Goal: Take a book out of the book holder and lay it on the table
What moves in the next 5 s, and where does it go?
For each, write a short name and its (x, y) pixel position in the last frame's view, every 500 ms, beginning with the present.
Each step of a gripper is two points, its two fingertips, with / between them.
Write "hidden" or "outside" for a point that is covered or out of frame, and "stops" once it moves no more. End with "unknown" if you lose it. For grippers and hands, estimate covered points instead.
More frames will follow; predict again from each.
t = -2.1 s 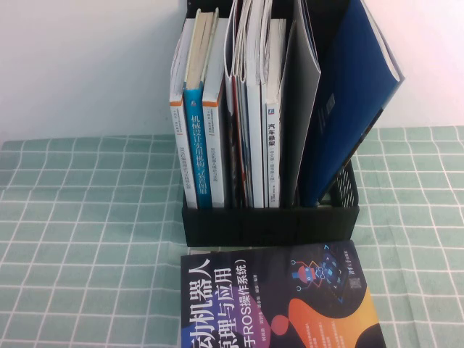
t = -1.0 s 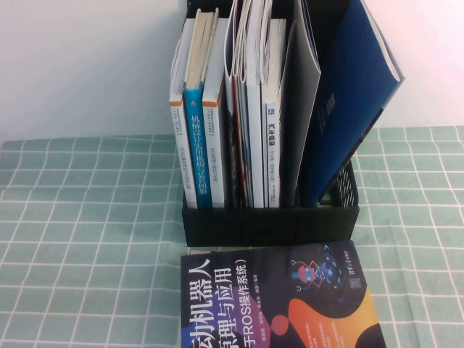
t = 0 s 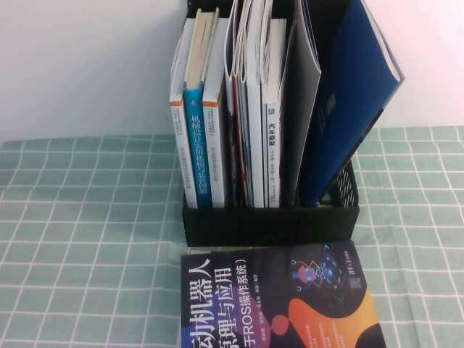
dark blue folder: (347, 100) (347, 100) (347, 100) (345, 100) (339, 99) (334, 99) (335, 99) (347, 100) (345, 100) (323, 100) (319, 99)
robot's left gripper: outside (239, 125)/(239, 125) (353, 92)/(353, 92) (442, 87)/(442, 87) (394, 94)/(394, 94) (391, 76)/(392, 76) (377, 94)/(377, 94) (355, 106)/(355, 106) (406, 101)/(406, 101) (368, 109)/(368, 109) (358, 97)/(358, 97)
robot's right gripper: outside outside outside outside outside outside outside outside (448, 152)/(448, 152) (444, 154)/(444, 154) (392, 145)/(413, 136)

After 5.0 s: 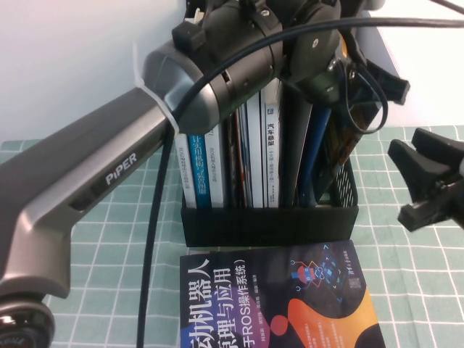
white robotics brochure: (349, 107) (349, 107) (347, 106) (349, 94) (378, 51) (365, 95) (287, 229) (276, 290) (279, 295) stops
dark blue folder: (319, 99) (312, 98) (306, 98) (306, 98) (315, 99) (330, 99) (343, 100) stops
robot's left gripper: (358, 97)/(358, 97) (354, 84)/(354, 84) (333, 81)/(333, 81) (324, 30)/(324, 30) outside outside (135, 80)/(135, 80) (111, 108)/(111, 108) (106, 110)/(106, 110) (64, 49)/(64, 49) outside
robot's right gripper: (392, 145)/(413, 136) (355, 137)/(376, 128) (347, 114)/(356, 110) (354, 98)/(355, 98) outside (398, 96)/(399, 94) (273, 225)/(273, 224) (229, 344)/(229, 343) outside/(221, 341) (172, 241)/(172, 236) (435, 226)/(435, 226)

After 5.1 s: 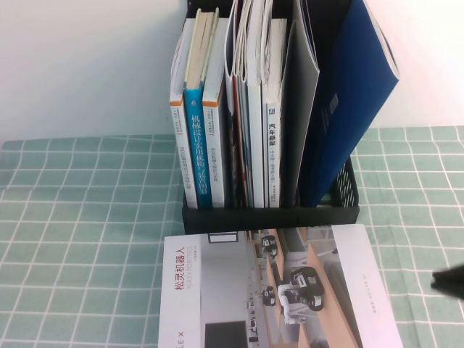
robot's left gripper: outside (72, 297)/(72, 297) (82, 309)/(82, 309) (82, 308)/(82, 308) (7, 269)/(7, 269) outside outside outside stops
robot's right gripper: (436, 271)/(436, 271) outside outside outside outside outside outside outside outside outside outside

